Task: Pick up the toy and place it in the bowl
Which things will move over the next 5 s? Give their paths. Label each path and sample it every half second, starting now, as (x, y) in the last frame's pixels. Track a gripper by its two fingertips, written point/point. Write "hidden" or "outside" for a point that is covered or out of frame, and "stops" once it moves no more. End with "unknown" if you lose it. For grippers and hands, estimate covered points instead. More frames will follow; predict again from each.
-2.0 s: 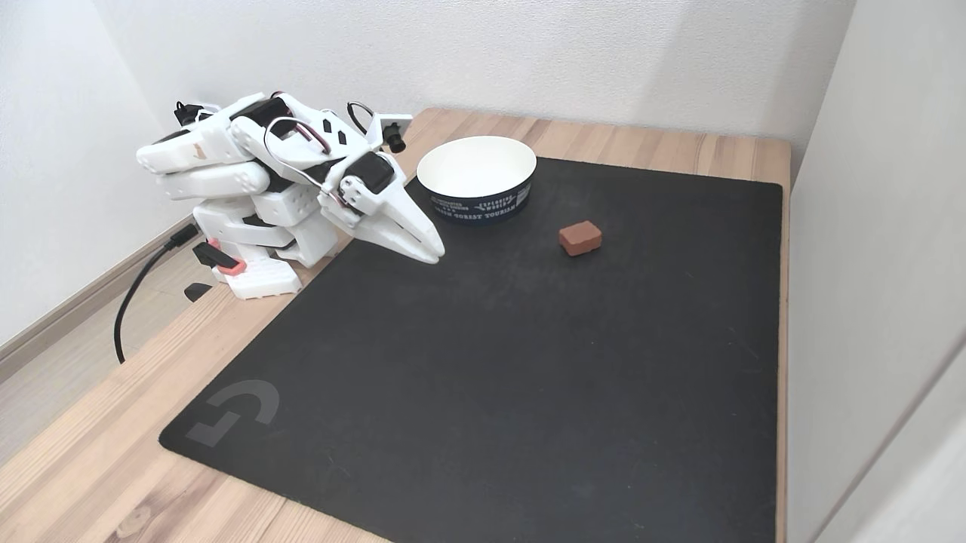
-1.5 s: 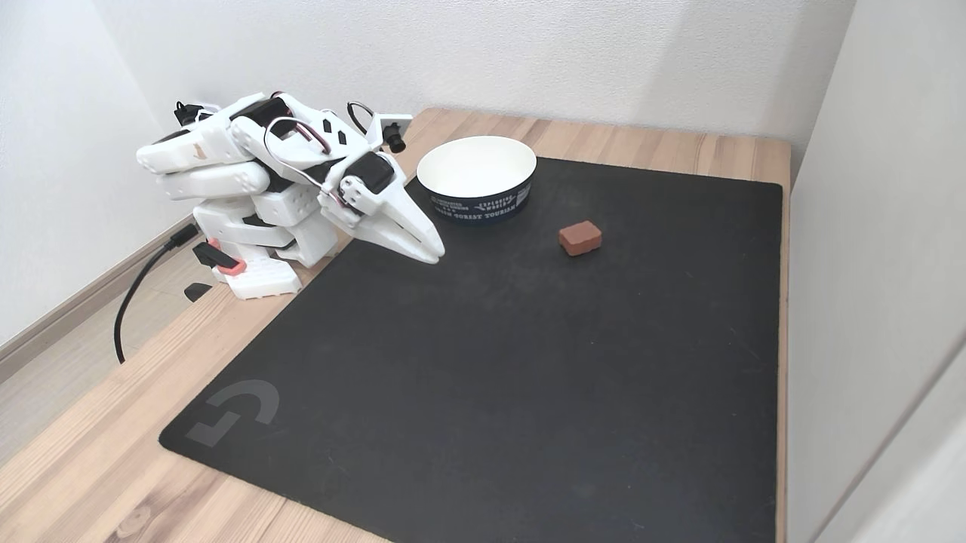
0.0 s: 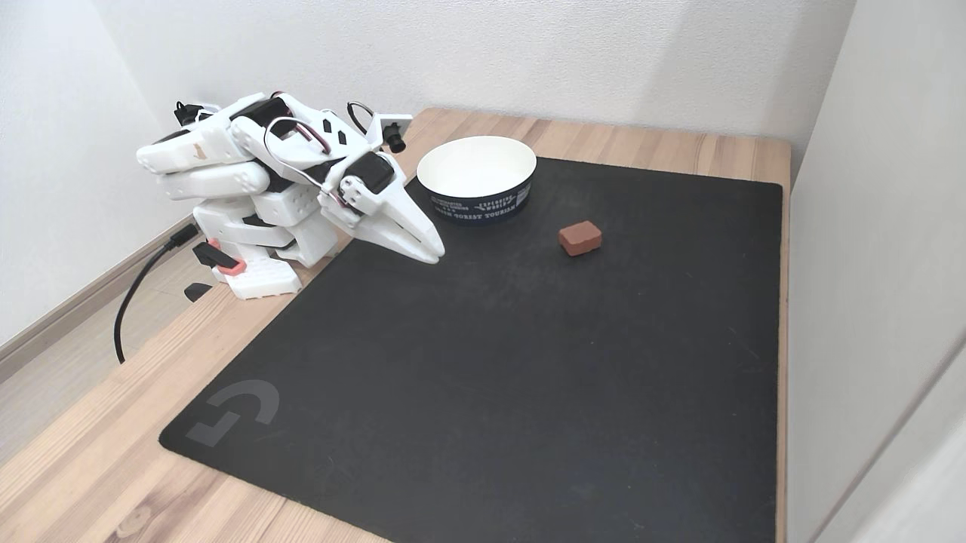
gripper: (438, 262)/(439, 262) (438, 262)/(439, 262) (438, 262)/(439, 262) (438, 262)/(439, 262) (438, 261)/(438, 261) (443, 225)/(444, 224) (492, 184)/(493, 184) (556, 191)/(557, 190) (591, 205)/(591, 205) (587, 208)/(587, 208) (581, 209)/(581, 209)

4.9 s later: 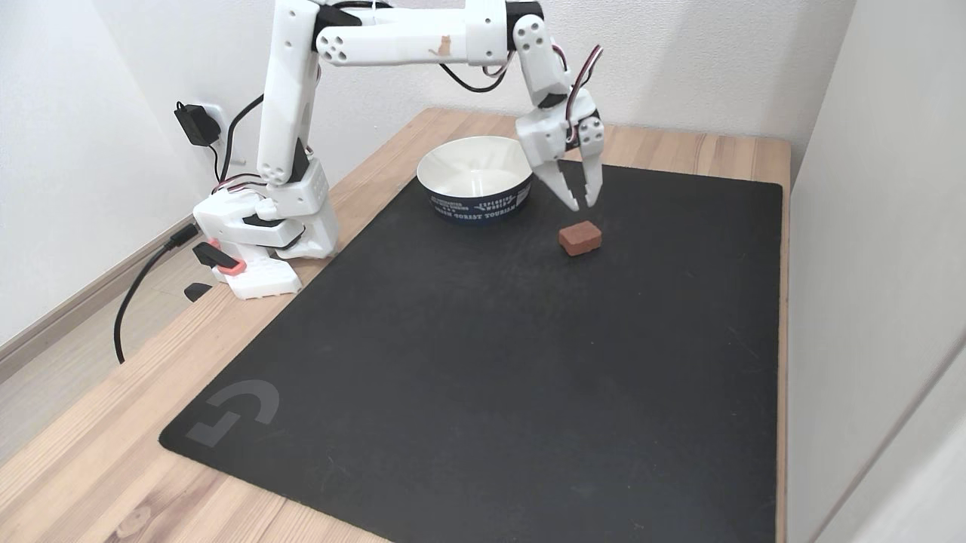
brown toy block: (580, 238) (580, 238) (580, 238) (580, 238) (580, 238) (581, 238) (588, 235) (595, 233) (612, 114) (552, 69) (488, 117)
gripper: (581, 209)/(581, 209) (581, 209)/(581, 209) (577, 217)/(578, 216) (556, 227)/(590, 215) (552, 235)/(586, 224) (554, 259)/(587, 249) (554, 262)/(581, 255) (573, 254)/(582, 251) (620, 116)/(630, 107) (552, 76)/(559, 67) (481, 124)/(488, 116)

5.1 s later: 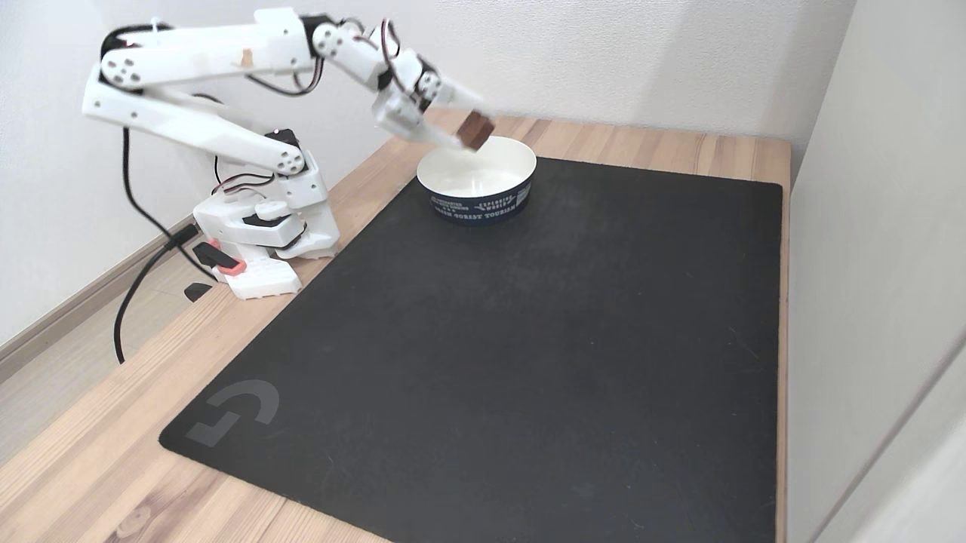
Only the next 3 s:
brown toy block: (475, 130) (466, 151) (486, 172) (498, 183) stops
gripper: (473, 145)/(479, 137) (463, 167)/(476, 153) (463, 169)/(477, 153) (492, 149)/(494, 147) (463, 223)/(463, 223) (442, 258)/(442, 258) (438, 262)/(438, 262)

